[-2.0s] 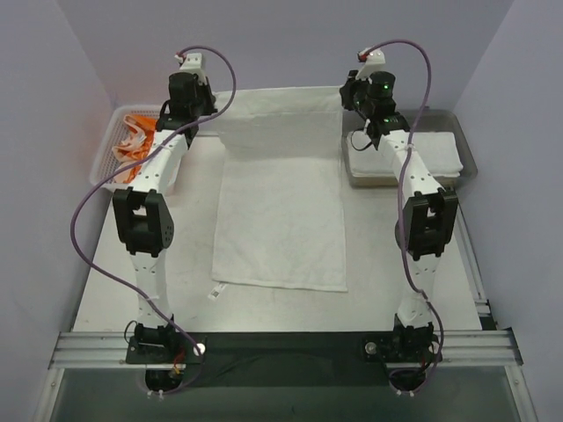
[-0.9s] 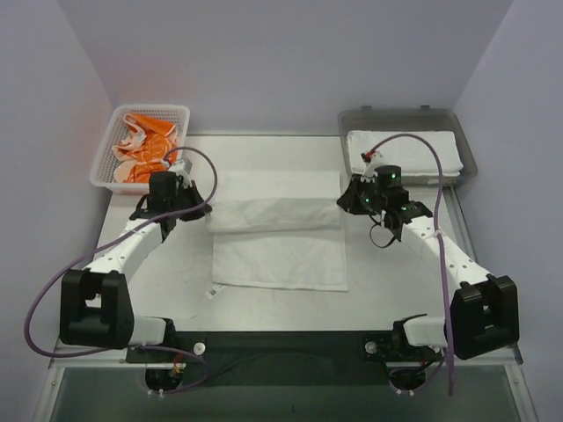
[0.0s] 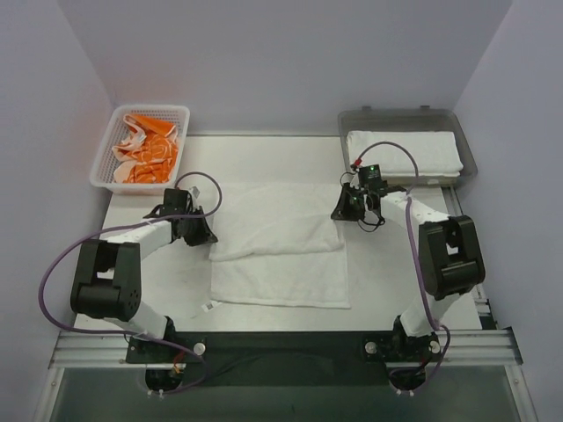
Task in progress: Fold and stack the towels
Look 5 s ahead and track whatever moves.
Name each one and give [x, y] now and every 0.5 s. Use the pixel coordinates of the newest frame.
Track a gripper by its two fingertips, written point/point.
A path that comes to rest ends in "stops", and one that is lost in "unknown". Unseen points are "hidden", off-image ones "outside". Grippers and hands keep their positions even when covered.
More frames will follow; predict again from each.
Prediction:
white towel with tag: [278, 244] [278, 234] [275, 225] [279, 234] [275, 227] [273, 219] [272, 218] [272, 219] [272, 224] [272, 232] [272, 235]
robot's left gripper: [215, 239]/[215, 239] [214, 225]/[214, 225] [207, 207]/[207, 207] [217, 237]/[217, 237] [216, 233]/[216, 233] [210, 216]/[210, 216] [202, 188]/[202, 188] [199, 183]/[199, 183] [203, 216]/[203, 216] [202, 249]/[210, 245] [185, 252]/[208, 240]
robot's right gripper: [333, 216]/[334, 216] [328, 209]/[328, 209] [330, 189]/[331, 189] [339, 216]/[339, 217] [336, 225]/[337, 225] [333, 207]/[334, 207] [338, 172]/[339, 173] [342, 169]/[342, 169] [339, 201]/[340, 201] [335, 234]/[338, 235] [332, 254]/[347, 253]

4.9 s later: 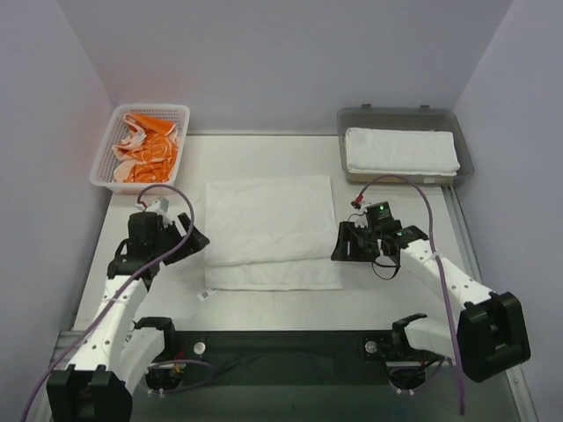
robot's left gripper: [186, 251]/[208, 240] [193, 236]/[218, 227] [204, 239]/[228, 233] [203, 245]/[227, 239] [201, 246]/[225, 240] [199, 241]/[224, 235] [200, 235]/[223, 228] [221, 236]/[245, 233] [212, 260]/[236, 259] [197, 272]/[220, 263] [203, 287]/[218, 280]
robot's right gripper: [332, 257]/[344, 257] [325, 220]/[343, 219] [316, 226]/[333, 226] [315, 246]/[327, 244] [314, 261]/[329, 252] [319, 287]/[337, 279] [319, 279]/[338, 272] [322, 278]/[342, 271] [323, 277]/[342, 270] [326, 271]/[344, 267] [338, 265]/[350, 268]

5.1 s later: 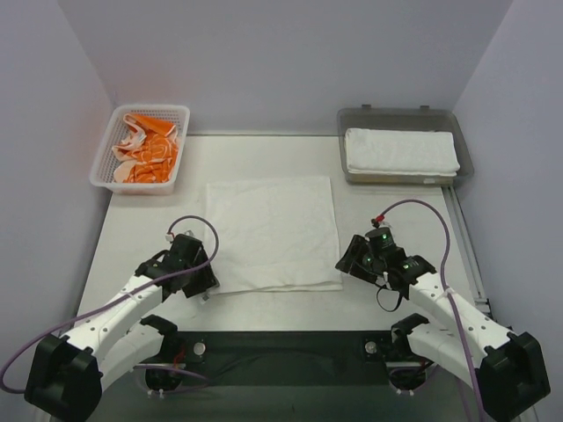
robot's left gripper: [204, 289]/[218, 283] [210, 286]/[213, 284] [209, 285]/[212, 283] [206, 270]/[209, 269] [199, 276]/[202, 275] [203, 271]/[206, 270] [201, 273]/[204, 272] [200, 273]/[204, 272] [185, 264]/[203, 256] [205, 274]/[214, 271] [202, 274]/[216, 267]
robot's right gripper: [336, 266]/[347, 270] [334, 269]/[342, 273] [334, 273]/[339, 276] [337, 270]/[337, 270] [334, 281]/[334, 281] [331, 287]/[331, 287] [332, 282]/[332, 282] [326, 298]/[330, 300] [325, 283]/[333, 285] [321, 296]/[324, 297] [332, 286]/[335, 287]

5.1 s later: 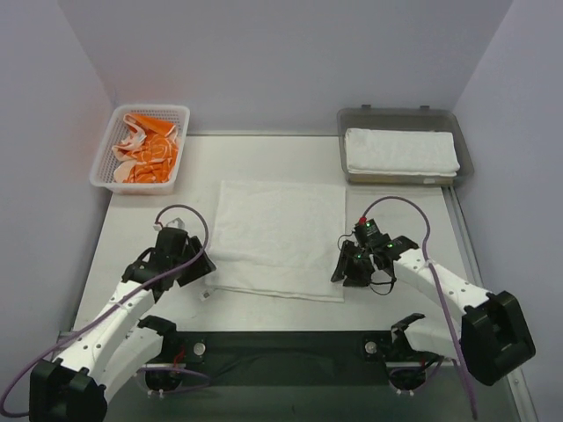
white towel with tag: [280, 240] [280, 240] [280, 240] [280, 240] [280, 240] [280, 240] [280, 238] [281, 237] [277, 209] [291, 238] [298, 250]
robot's left gripper: [198, 274]/[215, 266] [202, 288]/[215, 282] [208, 287]/[215, 284] [211, 286]/[216, 284] [211, 284]/[216, 283] [209, 284]/[218, 281] [204, 284]/[219, 278] [216, 277]/[217, 277] [203, 213]/[203, 213] [196, 175]/[197, 175] [222, 231]/[223, 231]
robot's right gripper: [332, 280]/[340, 282] [336, 284]/[353, 290] [335, 293]/[351, 300] [334, 291]/[349, 301] [333, 293]/[343, 300] [336, 294]/[337, 295] [336, 292]/[338, 292] [337, 287]/[339, 288] [345, 217]/[346, 218] [359, 179]/[361, 180] [354, 224]/[355, 224]

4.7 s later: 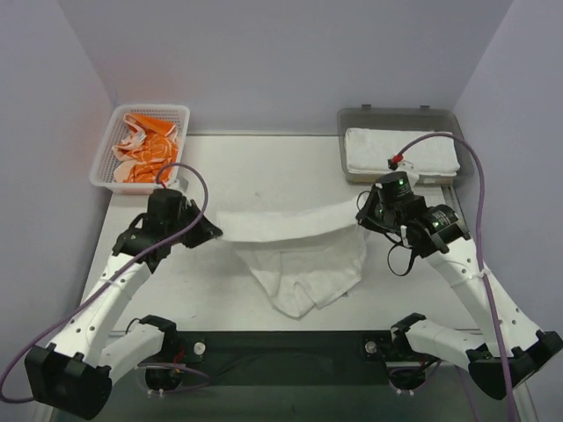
white towel with tag: [298, 253] [298, 248] [280, 220] [288, 232] [290, 239] [286, 237] [292, 243] stops
robot's left gripper: [219, 230]/[219, 230] [224, 191]/[224, 191] [225, 149]/[226, 149] [258, 245]/[258, 245] [271, 258]/[272, 258] [270, 186]/[271, 186] [272, 269]/[272, 269] [269, 279]/[274, 278] [270, 281]/[284, 277] [275, 281]/[279, 280] [251, 250]/[255, 248]
robot's right gripper: [356, 212]/[357, 213] [351, 221]/[352, 222] [345, 211]/[346, 212] [345, 244]/[346, 245] [343, 250]/[344, 251] [342, 247]/[343, 248] [342, 251]/[343, 252] [342, 252]/[343, 253] [341, 253]/[343, 253] [342, 254]/[343, 254] [355, 246]/[356, 247]

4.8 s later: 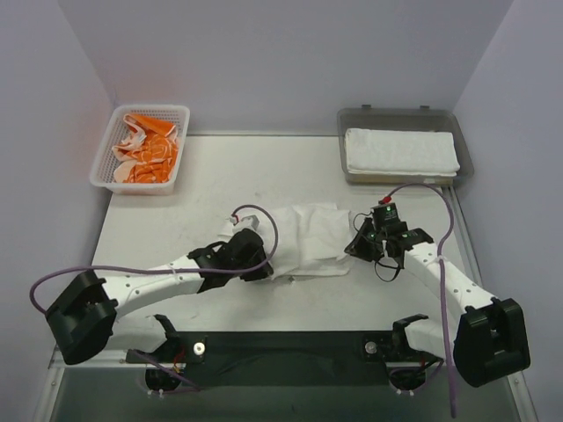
white towel with tag: [292, 241] [293, 238] [292, 241] [291, 247] [288, 243] [288, 242] [286, 242] [285, 245] stops
robot's left gripper: [267, 270]/[272, 269] [228, 208]/[231, 206] [237, 249]/[240, 247] [228, 232]/[232, 230] [231, 180]/[234, 178] [212, 180]/[234, 170] [229, 231]/[243, 228] [239, 221]/[251, 217] [234, 203]/[246, 198] [226, 197]/[247, 190] [240, 237]/[262, 237]
robot's right gripper: [346, 250]/[348, 251] [366, 213]/[367, 214] [363, 257]/[365, 257] [352, 286]/[353, 287] [357, 267]/[373, 273] [317, 278]/[332, 273] [266, 283]/[277, 271] [254, 308]/[259, 300] [238, 316]/[242, 306] [293, 277]/[301, 271] [333, 266]/[337, 265]

